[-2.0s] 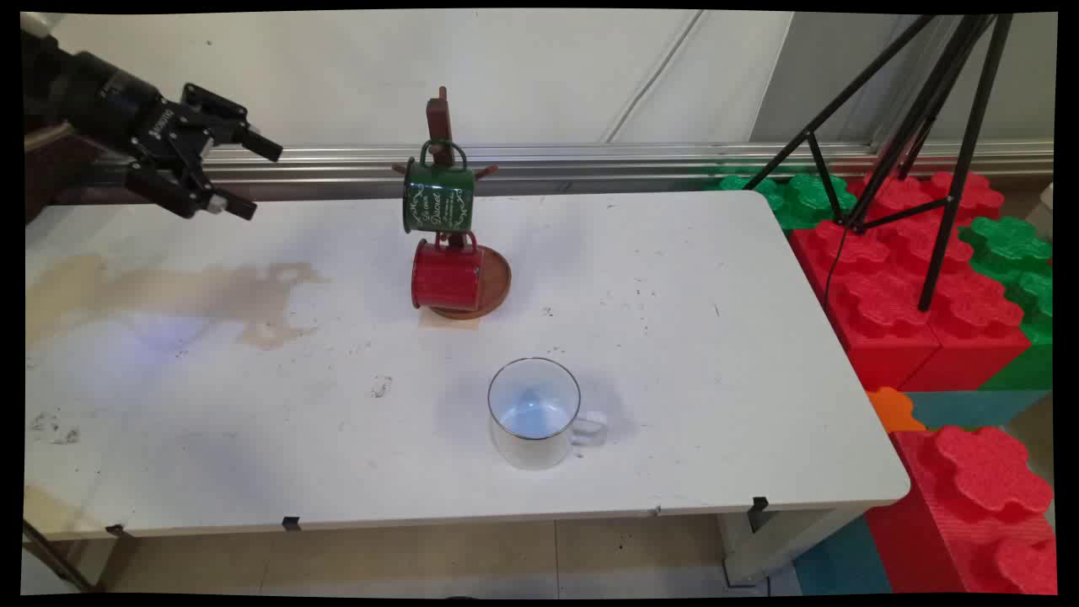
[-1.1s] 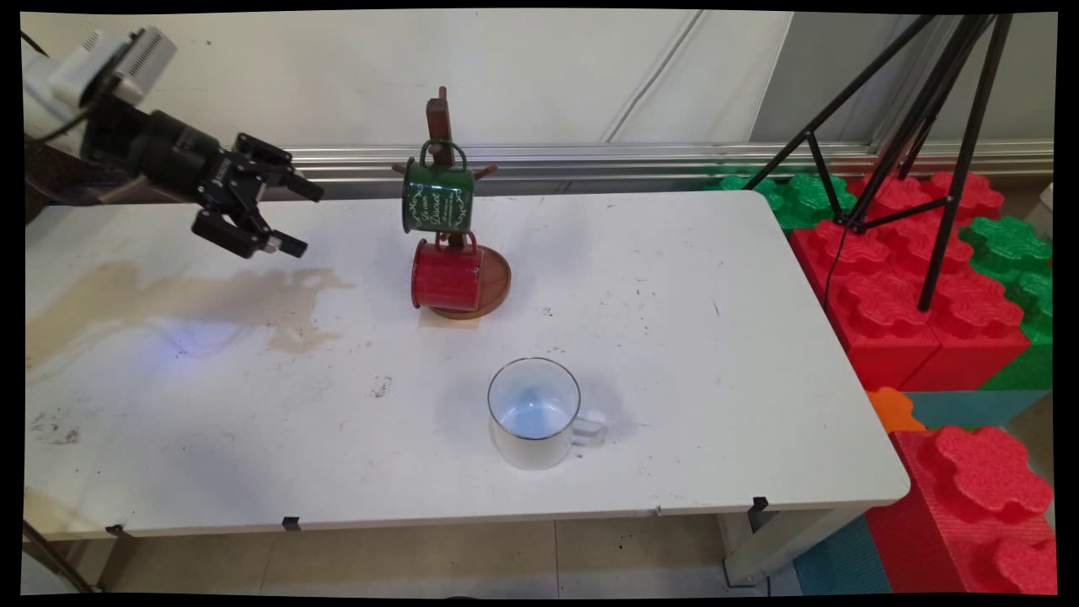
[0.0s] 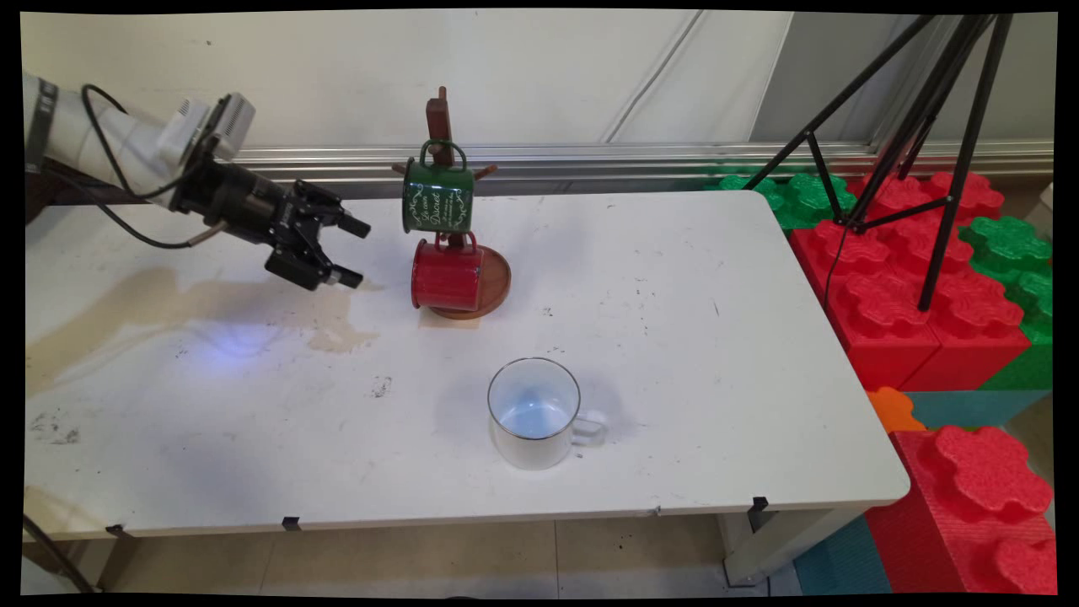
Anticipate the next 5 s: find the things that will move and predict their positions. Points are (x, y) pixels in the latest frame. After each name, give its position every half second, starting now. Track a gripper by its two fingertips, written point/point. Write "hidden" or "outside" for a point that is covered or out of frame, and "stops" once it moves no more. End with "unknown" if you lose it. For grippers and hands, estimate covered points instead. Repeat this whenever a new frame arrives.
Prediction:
black two-finger gripper: (368, 231)/(359, 282) (378, 242)/(372, 291) (388, 254)/(384, 301) (399, 264)/(397, 309) (412, 268)/(411, 309) (425, 271)/(424, 308) (433, 272)/(433, 306) (437, 273)/(437, 303) (440, 273)/(441, 300) (442, 273)/(445, 297) (447, 279)/(449, 295)

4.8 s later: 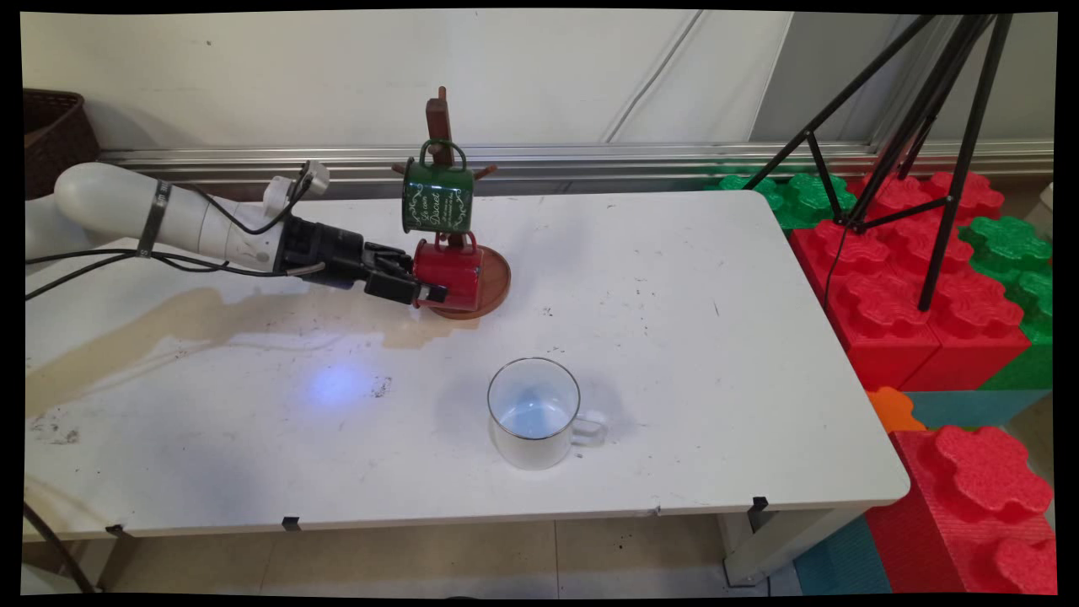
red mug: (447, 275) (447, 272) (443, 273) (440, 274) (434, 279) (415, 287) (392, 297) (369, 307) (331, 310) (299, 303) (280, 303)
black two-finger gripper: (443, 273)/(447, 295) (452, 287)/(452, 295) (449, 289)/(449, 298) (447, 290)/(447, 298) (438, 294)/(438, 302) (416, 303)/(415, 312) (391, 314)/(388, 322) (366, 325)/(361, 333) (326, 331)/(321, 339) (291, 328)/(286, 336) (269, 329)/(264, 336)

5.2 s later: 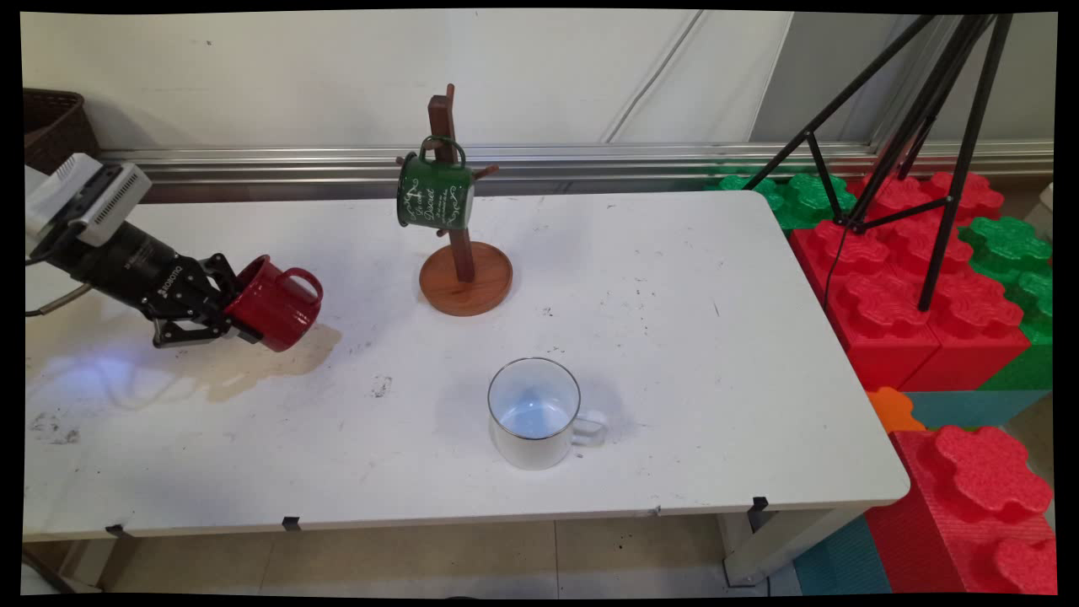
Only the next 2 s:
red mug: (275, 305) (268, 319) (271, 327) (273, 329) (267, 339)
black two-finger gripper: (263, 330)/(258, 337) (256, 346)/(251, 353) (258, 354)/(253, 361) (261, 356)/(256, 362) (273, 331)/(243, 380)

